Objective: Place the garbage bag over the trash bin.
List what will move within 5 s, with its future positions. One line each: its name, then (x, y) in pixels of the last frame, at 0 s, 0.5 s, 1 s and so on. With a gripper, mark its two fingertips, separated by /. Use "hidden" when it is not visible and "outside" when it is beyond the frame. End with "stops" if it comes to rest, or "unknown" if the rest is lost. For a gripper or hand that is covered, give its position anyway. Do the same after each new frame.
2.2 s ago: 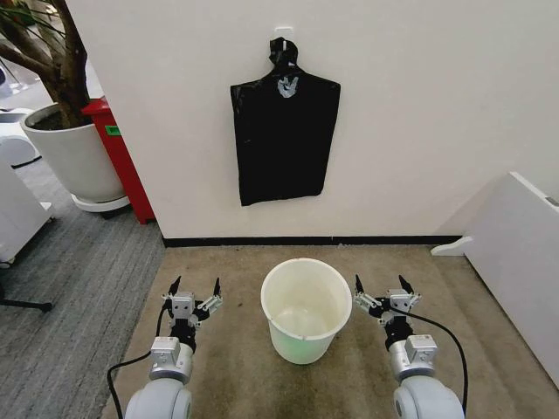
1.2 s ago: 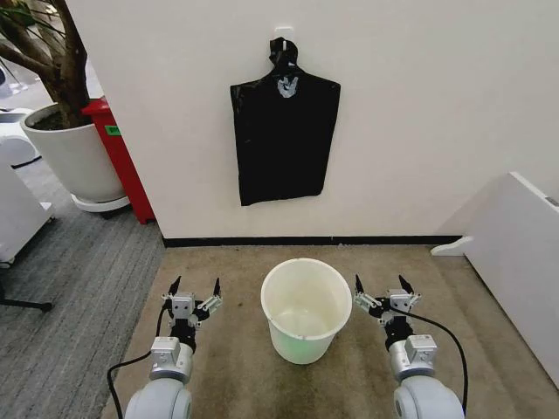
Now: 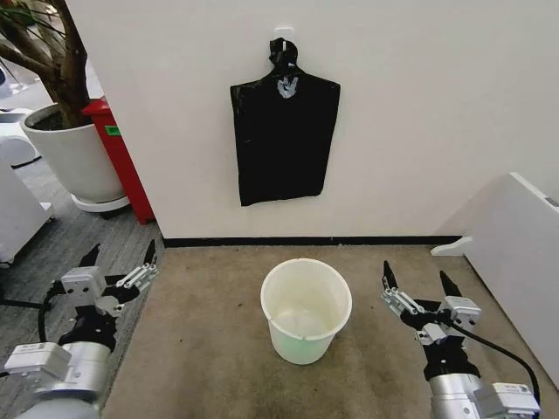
robot's left gripper: (98, 246)/(149, 242) (104, 257)/(155, 254) (104, 272)/(153, 268) (83, 278)/(136, 273) (79, 273)/(132, 267) (73, 273)/(127, 267) (70, 271)/(125, 265) (69, 271)/(125, 264) (71, 270)/(126, 263) (76, 266)/(130, 259) (78, 265)/(132, 259)
robot's right gripper: (436, 268)/(390, 262) (417, 269)/(379, 262) (360, 227)/(339, 213) (316, 173)/(299, 154) (290, 104)/(281, 72) (304, 102)/(297, 71) (294, 86)/(288, 64) (296, 82)/(295, 79) (272, 108)/(272, 108) (270, 138)/(270, 138) (282, 174)/(282, 174)

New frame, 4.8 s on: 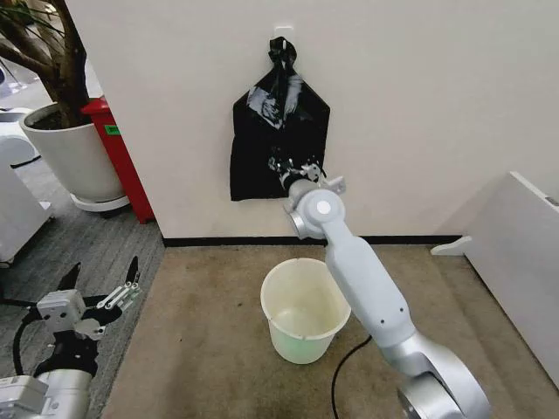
robot's right gripper: (278, 163)/(278, 163) (292, 191)/(291, 191) (299, 203)/(299, 203) (289, 171)/(283, 157) (300, 174)/(292, 145) (312, 173)/(305, 143) (304, 192)/(296, 164) (290, 179)/(281, 151) (292, 170)/(284, 142) (278, 171)/(265, 144) (276, 195)/(263, 169)

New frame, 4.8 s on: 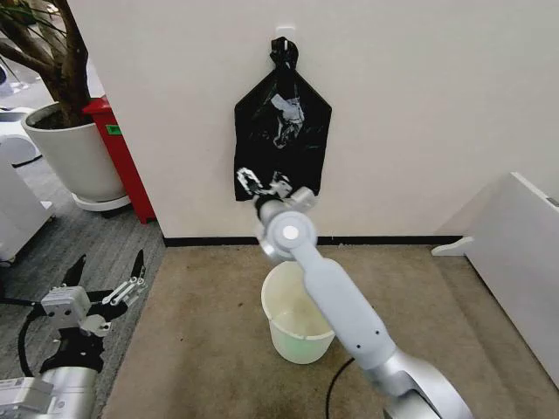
robot's left gripper: (82, 258)/(137, 253) (82, 257)/(137, 252) (83, 256)/(138, 251) (85, 259)/(139, 253) (85, 257)/(139, 252) (82, 257)/(137, 252) (82, 260)/(137, 255) (81, 262)/(136, 257) (81, 259)/(135, 254) (81, 257)/(135, 252) (79, 241)/(133, 237)
robot's right gripper: (258, 193)/(241, 167) (303, 184)/(296, 155) (286, 171)/(277, 141) (288, 159)/(276, 131) (287, 173)/(278, 144) (289, 175)/(286, 145) (278, 165)/(277, 148) (275, 162)/(275, 161) (253, 198)/(253, 198) (247, 176)/(247, 175) (255, 178)/(243, 170)

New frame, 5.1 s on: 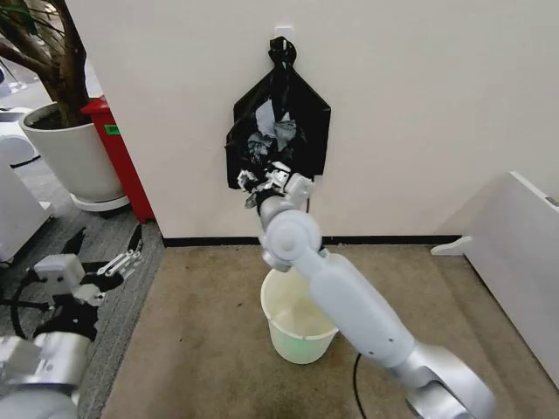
black garbage bag: (274, 135) (282, 137) (282, 138) (283, 138) (284, 137) (281, 135) (282, 135) (286, 133) stops
robot's left gripper: (81, 232)/(134, 228) (88, 228)/(140, 225) (86, 229)/(138, 225) (88, 228)/(140, 225) (93, 226)/(144, 224) (117, 168)/(164, 174) (179, 143)/(216, 149) (229, 118)/(263, 138) (255, 123)/(284, 144) (257, 120)/(287, 138) (258, 112)/(286, 126)
robot's right gripper: (259, 178)/(244, 169) (310, 122)/(281, 102) (316, 131)/(289, 110) (314, 133)/(299, 121) (306, 115)/(305, 114) (292, 111)/(292, 111) (300, 114)/(300, 114) (298, 105)/(298, 105) (295, 95)/(295, 95) stops

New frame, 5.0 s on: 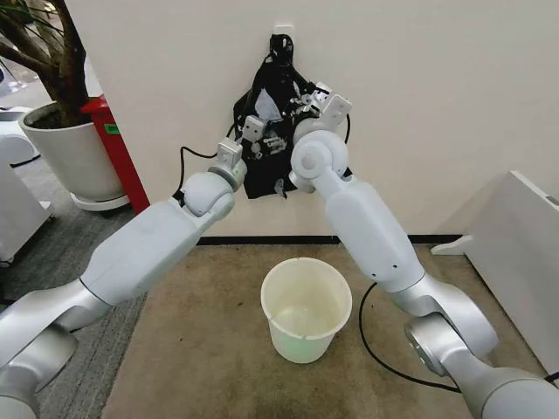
black garbage bag: (288, 130) (287, 130) (276, 127) (273, 138) (287, 151) (308, 148) (331, 190) (321, 222) (321, 232) (304, 258) (294, 276)
robot's left gripper: (258, 112)/(286, 126) (252, 106)/(263, 110) (221, 83)/(222, 83) (221, 154)/(221, 154) (226, 114)/(227, 114) (279, 99)/(279, 99) (293, 158)/(293, 158) (288, 191)/(288, 191) (287, 195)/(287, 195) (276, 203)/(276, 203) (261, 226)/(261, 226)
robot's right gripper: (298, 98)/(298, 98) (307, 98)/(307, 98) (318, 102)/(318, 102) (325, 155)/(325, 155) (354, 114)/(354, 114) (402, 94)/(402, 94) (422, 170)/(422, 170) (408, 170)/(408, 170) (387, 179)/(387, 179) (368, 210)/(368, 210) (345, 245)/(345, 245)

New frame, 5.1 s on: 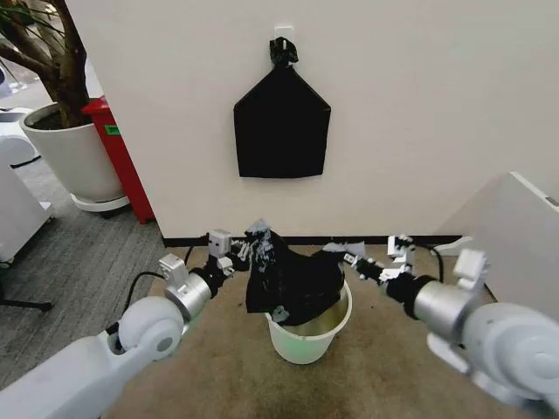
black garbage bag: (293, 278) (304, 279) (305, 296) (301, 313) (304, 316) (310, 324) (310, 320) (306, 312) (305, 310) (303, 306) (300, 305)
robot's left gripper: (261, 233)/(261, 233) (251, 237)/(251, 238) (250, 282)/(250, 282) (241, 314)/(241, 314) (245, 317)/(245, 317) (257, 331)/(257, 331) (252, 320)/(252, 320) (245, 297)/(245, 297) stops
robot's right gripper: (339, 252)/(339, 251) (368, 238)/(368, 238) (369, 289)/(369, 289) (369, 306)/(368, 306) (371, 319)/(371, 319) (370, 322)/(369, 321) (373, 310)/(373, 310) (366, 300)/(366, 300) (360, 298)/(360, 298) (364, 298)/(364, 298) (355, 307)/(355, 307)

